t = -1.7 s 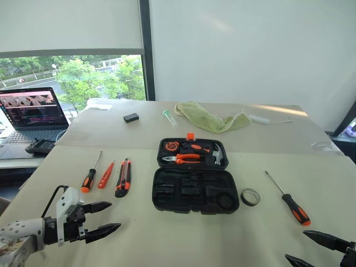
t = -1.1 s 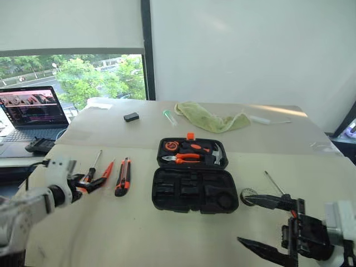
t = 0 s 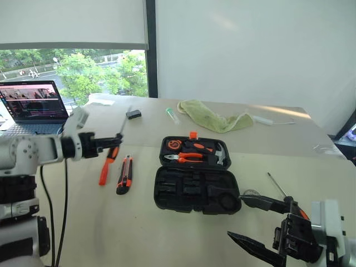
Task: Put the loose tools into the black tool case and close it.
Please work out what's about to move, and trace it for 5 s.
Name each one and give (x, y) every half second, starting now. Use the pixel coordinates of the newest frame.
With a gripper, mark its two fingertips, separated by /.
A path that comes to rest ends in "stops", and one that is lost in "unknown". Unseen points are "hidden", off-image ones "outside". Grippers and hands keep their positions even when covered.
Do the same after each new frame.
black and orange screwdriver: (118, 138) (163, 159) (190, 173) (189, 172) (189, 169) (189, 169) (189, 171) (189, 172) (189, 172) (186, 171) (183, 171)
black and orange screwdriver: (290, 201) (294, 203) (296, 204) (296, 204) (296, 204) (296, 204) (296, 204) (296, 204) (296, 204) (272, 183) (247, 162)
left gripper: (120, 139)/(122, 142) (159, 159)/(159, 162) (183, 171)/(183, 175) (184, 171)/(183, 176) (185, 169)/(185, 175) (188, 170)/(190, 177) (190, 170)/(192, 178) (200, 170)/(203, 183) (196, 171)/(197, 199) (189, 168)/(193, 193) (182, 164)/(189, 187)
right gripper: (239, 197)/(227, 232) (258, 208)/(242, 239) (271, 216)/(251, 243) (272, 217)/(251, 245) (271, 217)/(249, 245) (269, 213)/(248, 242) (273, 209)/(250, 234) (286, 189)/(262, 199) (291, 194)/(287, 196) (270, 178)/(268, 182) (249, 163)/(249, 169)

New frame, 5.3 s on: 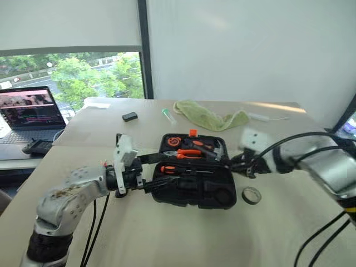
black and orange screwdriver: (221, 159) (207, 173) (205, 177) (204, 179) (202, 179) (197, 179) (199, 180) stops
orange and black utility knife: (123, 177) (123, 177) (123, 177) (123, 177) (123, 177) (123, 177) (123, 177) (123, 177) (123, 177) (121, 178) (116, 179)
left gripper: (170, 156)/(180, 178) (145, 165)/(151, 189) (144, 165)/(151, 187) (143, 168)/(151, 190) (144, 169)/(152, 191) (144, 168)/(153, 190) (123, 163)/(139, 175) (109, 160)/(129, 164) (117, 163)/(134, 168) (116, 164)/(130, 169) (109, 164)/(120, 167)
right gripper: (227, 162)/(228, 168) (214, 171)/(213, 177) (214, 176)/(212, 182) (214, 177)/(211, 184) (196, 168)/(196, 172) (193, 174)/(192, 177) (203, 169)/(198, 183) (212, 165)/(205, 191) (218, 168)/(210, 199) (221, 171)/(213, 203) (224, 173)/(215, 205)

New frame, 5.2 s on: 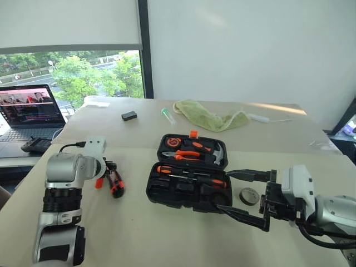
orange voltage tester pen: (102, 174) (100, 174) (101, 173) (100, 172) (121, 172) (181, 175) (183, 179) (180, 182) stops
orange and black utility knife: (115, 180) (106, 180) (108, 180) (110, 180) (111, 180) (113, 180) (113, 180) (113, 180) (113, 180) (113, 180) hidden
left gripper: (106, 164)/(116, 166) (98, 161)/(112, 165) (88, 164)/(107, 169) (90, 172)/(103, 176) (115, 173)/(120, 176) (169, 173)/(170, 179) (170, 175)/(169, 180) (169, 178)/(167, 183) (169, 177)/(168, 182) (171, 168)/(170, 180) (176, 171)/(175, 180)
right gripper: (225, 174)/(216, 205) (224, 175)/(215, 207) (223, 175)/(214, 207) (224, 176)/(215, 208) (230, 180)/(220, 212) (240, 189)/(228, 219) (246, 194)/(232, 225) stops

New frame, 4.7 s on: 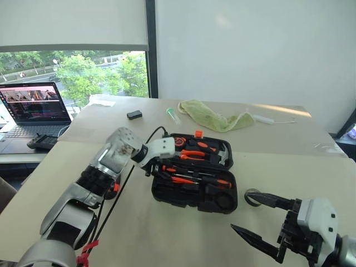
orange and black utility knife: (113, 180) hidden hidden hidden (113, 180) (113, 180) (113, 180) (115, 180) (121, 174) (146, 160) (182, 187)
left gripper: (172, 164)/(172, 179) (178, 176)/(177, 181) (181, 176)/(180, 180) (183, 176)/(183, 179) (185, 175)/(184, 179) (174, 169)/(177, 173) (139, 149)/(156, 155) (118, 169)/(137, 173) (118, 172)/(131, 175) (144, 159)/(150, 164) (173, 185)/(172, 192)
right gripper: (246, 194)/(230, 224) (245, 192)/(230, 224) (246, 192)/(231, 224) (248, 192)/(233, 224) (248, 193)/(233, 223) (246, 189)/(231, 220) (240, 182)/(228, 212) (236, 183)/(228, 216) (234, 184)/(225, 217) (238, 183)/(227, 215) (265, 210)/(250, 239)

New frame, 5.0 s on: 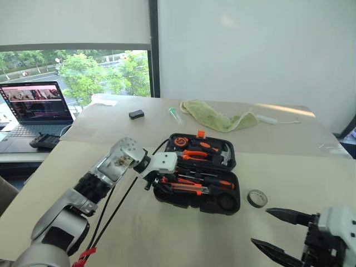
orange and black utility knife: (182, 187) (185, 194) (186, 195) (186, 197) (185, 198) stops
black tape roll: (257, 199) (257, 199) (257, 199) (257, 199) (257, 199) (257, 198) (258, 197) (253, 192) (237, 194) (226, 199) (225, 201)
left gripper: (173, 185)/(172, 192) (176, 190)/(175, 197) (184, 182)/(184, 188) (187, 185)/(186, 190) (190, 189)/(189, 192) (185, 183)/(190, 197) (176, 186)/(180, 214) (171, 185)/(173, 215) (169, 185)/(172, 213) stops
right gripper: (265, 210)/(250, 239) (273, 211)/(256, 240) (272, 211)/(255, 240) (271, 210)/(255, 239) (270, 199)/(251, 224) (267, 195)/(251, 212) (256, 193)/(249, 207) (251, 192)/(246, 199) (236, 194)/(231, 200) (225, 198)/(221, 205) (223, 200)/(218, 208)

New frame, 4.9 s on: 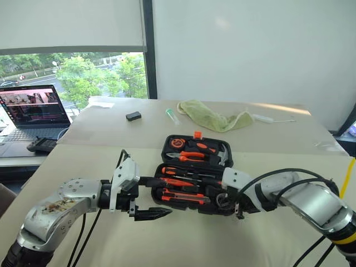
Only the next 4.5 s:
black and orange screwdriver: (186, 173) (186, 173) (186, 173) (186, 173) (184, 174) (181, 180) (182, 190) (183, 195) (182, 193) (182, 182)
black and orange screwdriver: (205, 181) (205, 181) (205, 181) (205, 181) (202, 183) (201, 190) (203, 199) (203, 203) (203, 201) (202, 191)
orange voltage tester pen: (177, 182) (177, 182) (177, 182) (177, 182) (174, 184) (171, 191) (173, 203) (174, 209) (174, 207) (174, 195)
orange and black utility knife: (183, 197) (183, 197) (183, 197) (182, 197) (180, 199) (177, 208) (181, 220) (182, 226) (182, 224) (181, 210)
black tape roll: (225, 201) (225, 202) (225, 202) (224, 202) (223, 204) (221, 214) (228, 222) (231, 227) (230, 224) (227, 212)
black tool case: (196, 176) (196, 176) (196, 176) (195, 176) (193, 177) (190, 184) (193, 193) (194, 197) (194, 194) (193, 179)
left gripper: (167, 184)/(172, 211) (166, 183)/(172, 208) (164, 159)/(166, 175) (160, 146)/(161, 156) (158, 151)/(158, 160) (157, 158)/(155, 167) (157, 154)/(156, 159) (157, 156)/(156, 159) (158, 158)/(157, 163) (158, 146)/(156, 160)
right gripper: (225, 200)/(219, 208) (216, 198)/(211, 210) (230, 173)/(228, 182) (236, 159)/(235, 166) (232, 163)/(230, 168) (229, 167)/(227, 173) (225, 162)/(225, 167) (225, 163)/(225, 166) (226, 163)/(225, 168) (228, 153)/(229, 160)

